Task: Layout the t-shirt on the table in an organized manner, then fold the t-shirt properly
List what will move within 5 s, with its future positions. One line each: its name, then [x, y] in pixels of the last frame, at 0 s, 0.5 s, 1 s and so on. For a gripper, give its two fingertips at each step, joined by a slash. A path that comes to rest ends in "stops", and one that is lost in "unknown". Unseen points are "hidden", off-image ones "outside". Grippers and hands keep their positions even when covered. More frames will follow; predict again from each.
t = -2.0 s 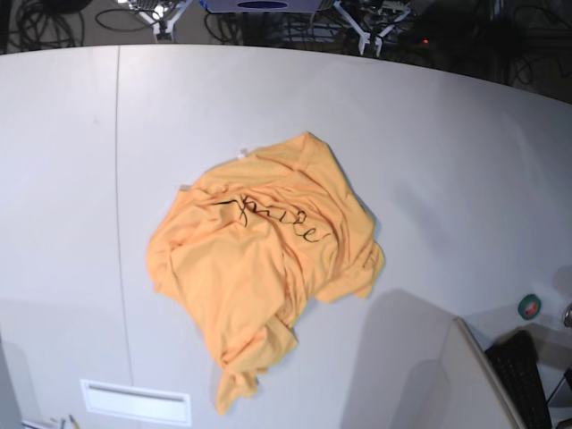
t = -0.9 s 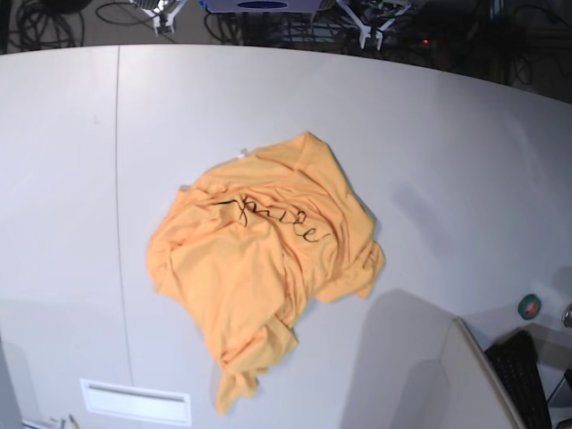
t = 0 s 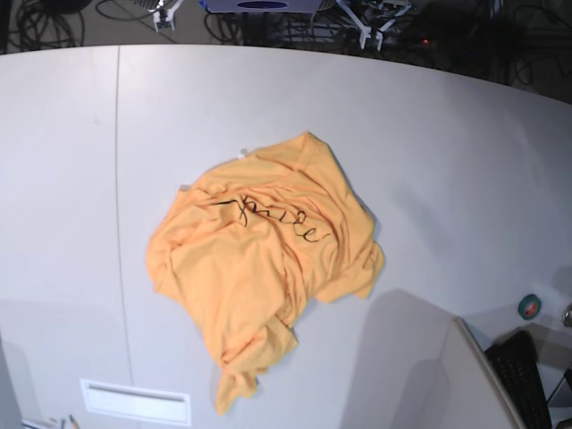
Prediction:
robot's left gripper: [363, 10]/[362, 10] [362, 10]/[362, 10] [362, 10]/[362, 10] [363, 10]/[362, 10] [372, 0]/[372, 0] outside [411, 40]/[411, 40] [462, 120]/[450, 125] [537, 111]/[527, 117] [537, 109]/[528, 115] [503, 116]/[490, 120]
robot's right gripper: outside outside outside outside outside outside [146, 31]/[146, 31] [232, 124]/[207, 130] [321, 131]/[286, 151] [333, 129]/[304, 153] [311, 143]/[309, 145]

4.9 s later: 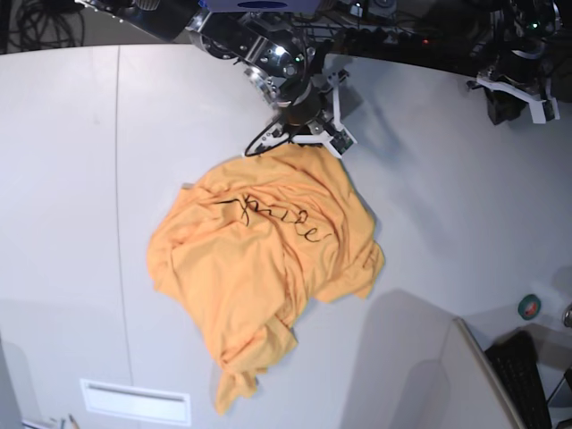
orange t-shirt: [263, 249] [242, 245] [221, 240] [220, 239] [224, 227] [208, 223] [195, 216] [196, 216] [198, 214] [185, 206] [184, 206]
robot's left gripper: [508, 115]/[496, 118] [456, 168]/[442, 169] [374, 230]/[341, 233] [361, 198]/[360, 198] [397, 150]/[396, 150] [371, 94]/[356, 92] [378, 148]/[374, 148] [284, 168]/[284, 168] [322, 152]/[322, 152] [323, 217]/[317, 217] [286, 250]/[258, 251]
robot's right gripper: [320, 145]/[318, 146] [239, 142]/[236, 143] [195, 123]/[192, 124] [183, 129]/[181, 130] [156, 155]/[154, 156] [93, 156]/[91, 156] [117, 146]/[92, 149] [131, 173]/[131, 173] [156, 170]/[156, 170] [134, 161]/[134, 161] [131, 161]/[130, 161]

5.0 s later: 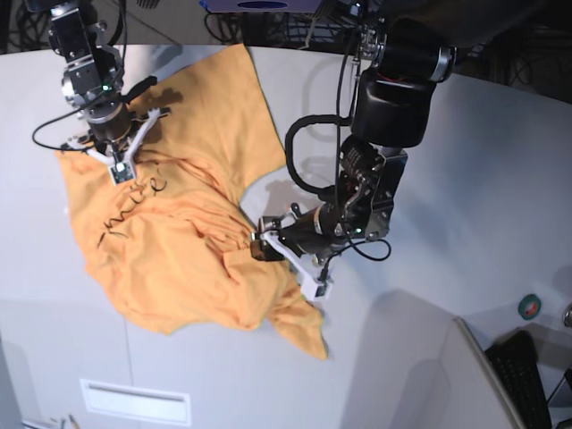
orange t-shirt: [184, 206] [184, 206] [160, 203] [145, 205] [144, 210] [144, 214] [146, 215] [148, 217] [149, 218] [164, 227] [182, 228]
robot's left gripper: [286, 250]/[258, 251] [271, 260]/[269, 260] [285, 351]/[282, 352] [267, 401]/[264, 402] outside outside [337, 317]/[291, 312] [348, 276]/[307, 257] [327, 269]/[300, 255] [336, 236]/[335, 235] [367, 196]/[365, 196]
robot's right gripper: [131, 161]/[130, 161] [130, 161]/[130, 161] [101, 139]/[100, 139] [44, 128]/[44, 128] [43, 132]/[43, 132] [44, 131]/[44, 131] [54, 139]/[54, 139] [60, 144]/[60, 144] [60, 144]/[60, 144] [72, 166]/[71, 166] [70, 161]/[45, 161]

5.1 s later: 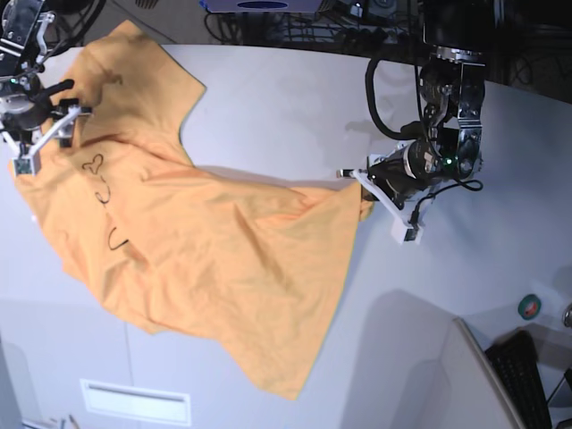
orange t-shirt: [184, 227] [189, 225] [191, 217] [198, 212] [194, 229] [175, 244] [156, 259] [170, 226] [192, 182] [205, 159] [195, 205]
robot's left gripper: [368, 191]/[366, 191] [376, 187]/[374, 187] [374, 179]/[372, 179] [377, 140]/[375, 140] [334, 192]/[332, 191] [309, 353]/[307, 353] [316, 367]/[314, 367] [369, 184]/[367, 184] [389, 72]/[387, 72] [390, 25]/[389, 25] [386, 184]/[384, 184]
robot's right gripper: [66, 149]/[41, 149] [74, 114]/[51, 113] [63, 114]/[62, 114] outside outside outside outside outside outside outside outside

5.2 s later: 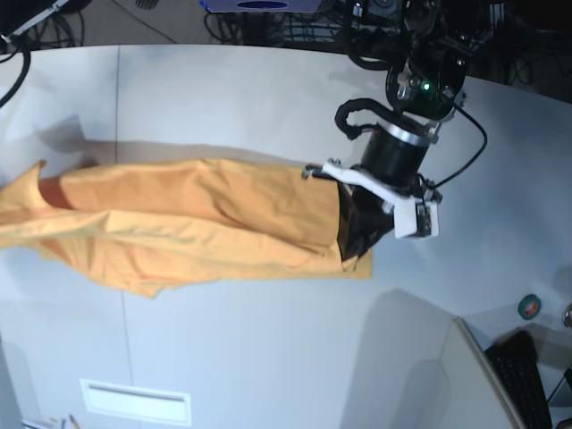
orange t-shirt: [190, 223] [198, 262] [228, 291] [227, 294] [228, 294] [250, 263] [262, 250] [264, 248] [265, 234] [246, 201] [234, 185]
robot's left gripper: [352, 249]/[350, 249] [341, 349]/[339, 350] [403, 363]/[383, 375] [401, 292]/[356, 312] [359, 248]/[358, 248] [401, 188]/[401, 188] [391, 190]/[391, 190] [374, 183]/[374, 183] [395, 151]/[395, 151] [426, 150]/[425, 150] [454, 157]/[454, 157]
robot's right gripper: outside outside [45, 381]/[13, 374] [41, 312]/[37, 311] [113, 291]/[113, 291] [92, 239]/[92, 239] [48, 213]/[48, 213] [99, 274]/[99, 274] [125, 244]/[125, 245] [107, 174]/[107, 174] [21, 188]/[8, 183]

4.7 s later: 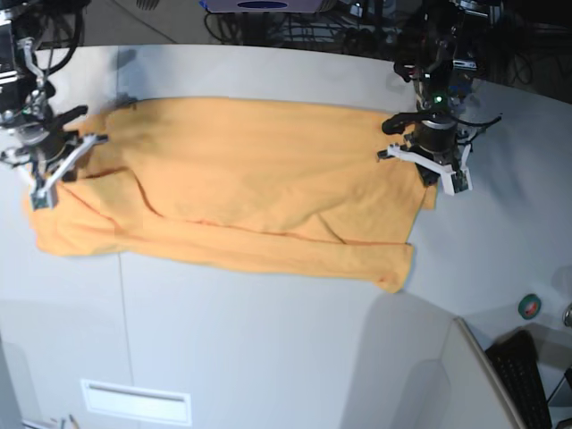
orange t-shirt: [234, 185] [234, 185] [234, 185] [236, 185] [237, 186] [239, 186] [242, 185] [245, 183] [247, 180] stops
robot's left gripper: [426, 182]/[426, 182] [488, 134]/[486, 136] [469, 105]/[449, 128] [441, 127]/[423, 146] [417, 140]/[410, 146] [421, 141]/[421, 141] [425, 147]/[424, 148] [435, 148]/[435, 149] [440, 157]/[439, 158] [441, 155]/[440, 155] [439, 152]/[438, 152]
robot's right gripper: [69, 193]/[69, 193] [8, 176]/outside [35, 147]/[14, 139] [44, 148]/[26, 138] [64, 162]/[46, 153] [30, 148]/[16, 136] [55, 173]/[55, 173] [61, 147]/[61, 147] [36, 142]/[36, 142] [2, 161]/[1, 161] [46, 130]/[18, 118]

